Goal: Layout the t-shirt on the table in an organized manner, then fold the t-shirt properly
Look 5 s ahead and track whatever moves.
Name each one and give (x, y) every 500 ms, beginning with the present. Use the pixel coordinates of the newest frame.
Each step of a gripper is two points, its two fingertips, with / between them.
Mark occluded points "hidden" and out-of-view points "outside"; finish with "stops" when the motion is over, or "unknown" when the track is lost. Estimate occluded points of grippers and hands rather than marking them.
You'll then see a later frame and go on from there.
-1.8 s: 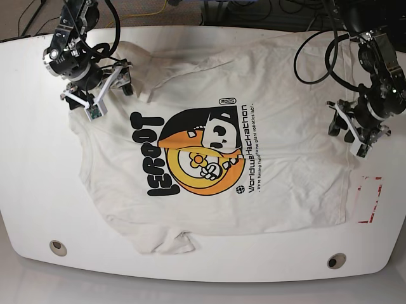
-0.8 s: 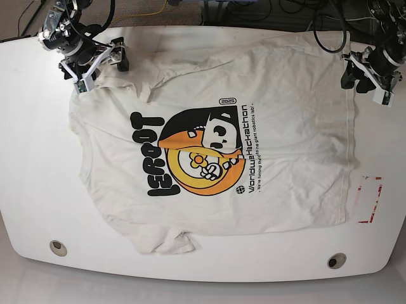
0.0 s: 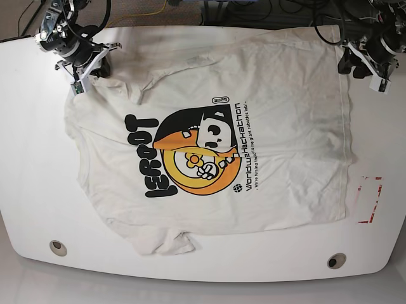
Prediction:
robot's left gripper: (354, 79)/(342, 75) (336, 55)/(323, 50) (334, 46)/(321, 41) (356, 37)/(343, 33) (348, 38)/(336, 35) (338, 40)/(326, 37) (334, 49)/(321, 44) (344, 55)/(331, 51) (344, 54)/(331, 50) (346, 54)/(334, 51) (336, 55)/(324, 52)

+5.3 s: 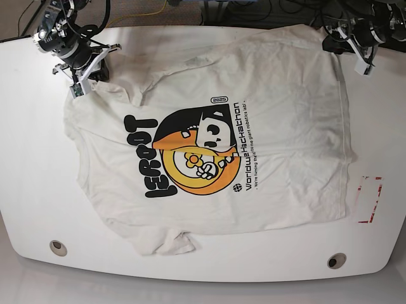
white printed t-shirt: (213, 139) (213, 140) (213, 144) (213, 150) (212, 158) (212, 165) (212, 167) (213, 168) (211, 168) (206, 170) (206, 170)
robot's left gripper: (330, 53)/(326, 51) (328, 51)/(328, 51) (344, 68)/(343, 68) (346, 76)/(345, 76) (356, 107)/(355, 107) (345, 127)/(344, 126) (347, 135)/(346, 135) (344, 135)/(344, 135) (344, 142)/(341, 142) (350, 151)/(338, 151) (371, 174)/(358, 172)
robot's right gripper: (106, 81)/(104, 81) (106, 81)/(104, 82) (105, 85)/(104, 85) (101, 98)/(99, 98) (99, 112)/(97, 113) (96, 131)/(95, 131) (99, 139)/(98, 139) (102, 144)/(101, 144) (102, 151)/(101, 151) (108, 157)/(80, 163) (92, 149)/(58, 160)

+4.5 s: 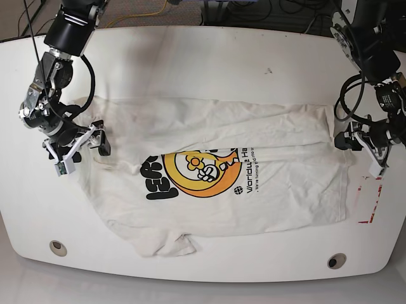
robot's left gripper: (350, 151)/(338, 151) (371, 174)/(358, 172) (362, 139)/(348, 136) (335, 113)/(321, 110) (328, 113)/(314, 109) (327, 123)/(315, 120) (319, 122)/(309, 119) (316, 124)/(316, 123) (321, 148)/(320, 148) (327, 164)/(326, 164) (334, 163)/(334, 163)
robot's right gripper: (108, 157)/(80, 163) (92, 149)/(58, 160) (93, 114)/(59, 122) (101, 105)/(68, 112) stops

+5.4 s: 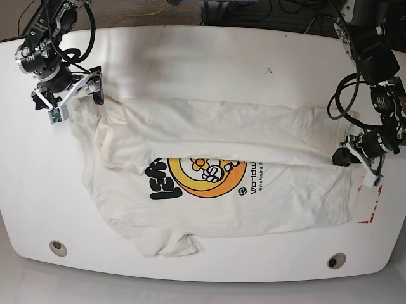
white printed t-shirt: (211, 169) (211, 169) (211, 169) (211, 169) (211, 169) (211, 170) (210, 170) (206, 162) (198, 142) (195, 124) (198, 113)
robot's left gripper: (338, 167)/(336, 167) (349, 184)/(334, 183) (372, 175)/(356, 173) (357, 138)/(341, 135) (353, 135)/(337, 131) (353, 128)/(337, 125) (341, 129)/(335, 128) (319, 125)/(317, 125) (318, 103)/(317, 102) (322, 78)/(321, 77) (334, 69)/(333, 68)
robot's right gripper: (99, 106)/(65, 113) (93, 106)/(60, 111) (92, 113)/(62, 115) (91, 114)/(63, 113) (108, 115)/(80, 117) (107, 121)/(81, 121) (103, 120)/(84, 120) (93, 112)/(91, 112) (75, 88)/(73, 88) (72, 66)/(71, 66) (73, 60)/(71, 60)

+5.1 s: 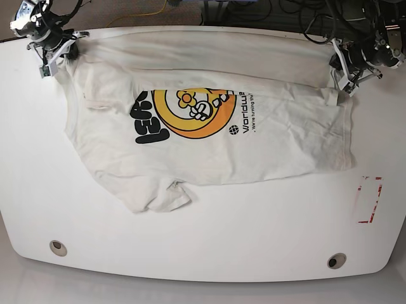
robot's left gripper: (334, 69)/(333, 69) (334, 68)/(332, 67) (340, 71)/(330, 65) (346, 87)/(335, 80) stops
robot's right gripper: (72, 59)/(70, 59) (75, 59)/(65, 61) (70, 57)/(38, 60) (83, 82)/(50, 88) (102, 97)/(68, 105) (99, 94)/(81, 97) (89, 106)/(84, 107) (93, 115)/(89, 116) (92, 119)/(91, 119) (98, 105)/(73, 111) (96, 96)/(85, 98)

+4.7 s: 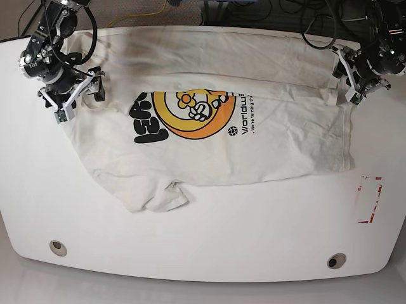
white printed t-shirt: (199, 111) (199, 111) (198, 113) (198, 114) (197, 115) (197, 115) (197, 117) (196, 118) (197, 120) (202, 120) (209, 120)
robot's left gripper: (345, 86)/(334, 79) (345, 86)/(334, 79) (345, 86)/(334, 79) (345, 86)/(334, 79) (337, 86)/(327, 79) (311, 80)/(301, 73) (301, 74)/(292, 67) (308, 76)/(298, 68) (308, 76)/(299, 68) (313, 81)/(304, 73) (325, 90)/(315, 82)
robot's right gripper: (101, 101)/(76, 107) (92, 100)/(91, 100) (89, 109)/(88, 110) (88, 115)/(87, 115) (91, 121)/(90, 121) (92, 120)/(92, 120) (91, 120)/(90, 120) (90, 131)/(89, 132) (94, 133)/(76, 137) (76, 130)/(49, 137) (81, 93)/(55, 99)

